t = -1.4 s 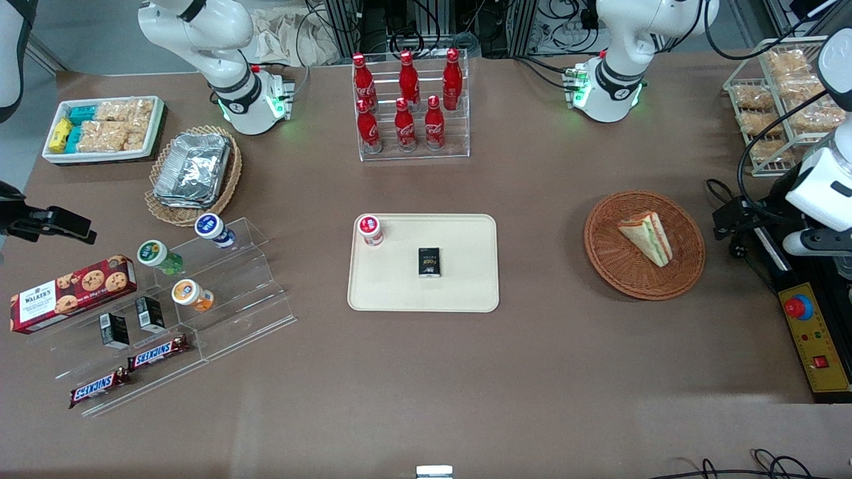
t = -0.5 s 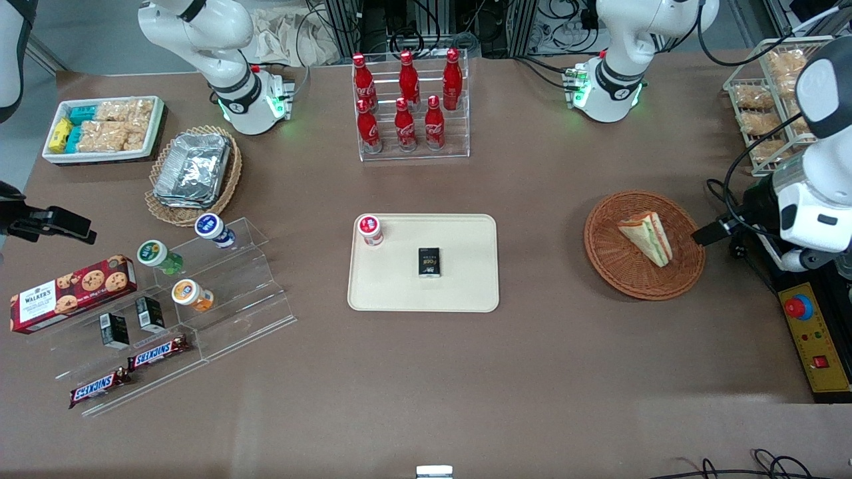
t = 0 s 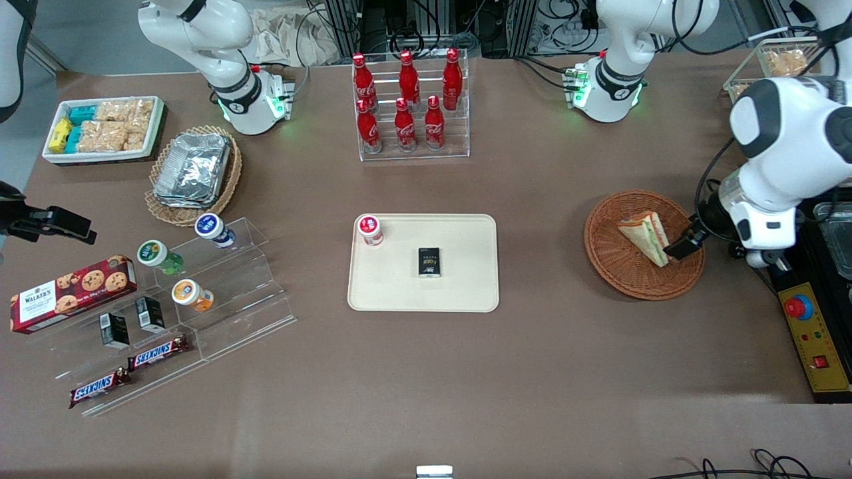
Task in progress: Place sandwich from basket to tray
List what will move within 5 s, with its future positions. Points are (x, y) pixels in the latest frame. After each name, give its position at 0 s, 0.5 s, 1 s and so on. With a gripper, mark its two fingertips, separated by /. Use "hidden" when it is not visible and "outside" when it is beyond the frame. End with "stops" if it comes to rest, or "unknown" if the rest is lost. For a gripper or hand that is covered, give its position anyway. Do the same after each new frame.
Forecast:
triangular sandwich: (648, 236) (648, 236) (648, 236) (648, 236) (648, 236) (648, 236) (650, 236) (651, 237) (665, 237) (689, 229) (645, 225)
gripper: (669, 252)/(690, 224) (653, 242)/(673, 216) (644, 240)/(664, 217) (649, 236)/(670, 214) (647, 238)/(668, 217) (646, 238)/(667, 217) (641, 236)/(658, 220) (643, 234)/(651, 227) (656, 231)/(663, 227) (681, 219)/(690, 217) (637, 210)/(648, 210)

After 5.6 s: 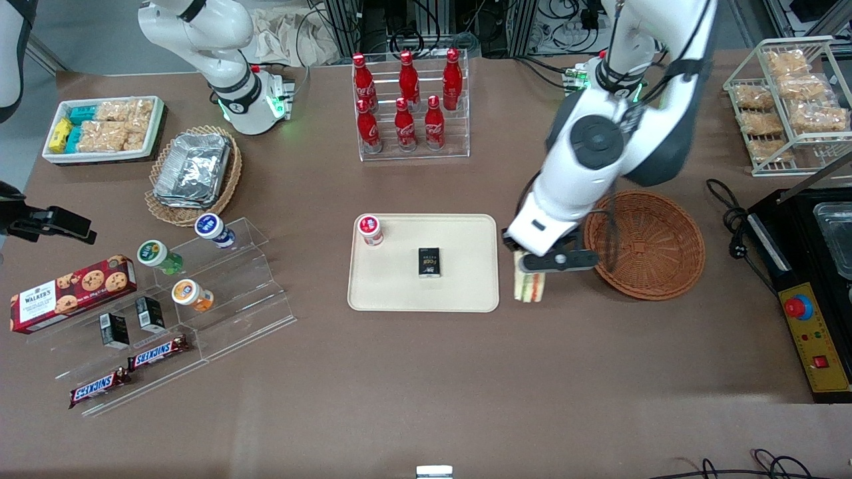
triangular sandwich: (530, 274) (486, 281) (484, 281) (478, 279) stops
gripper: (521, 254)/(531, 253) (480, 261)/(489, 261) (477, 266)/(485, 265) (467, 266)/(475, 266) (468, 267)/(479, 266) (458, 266)/(491, 264) (462, 261)/(499, 259) (524, 259)/(570, 257) (643, 269)/(695, 267) (749, 267)/(803, 261) (755, 262)/(807, 257)

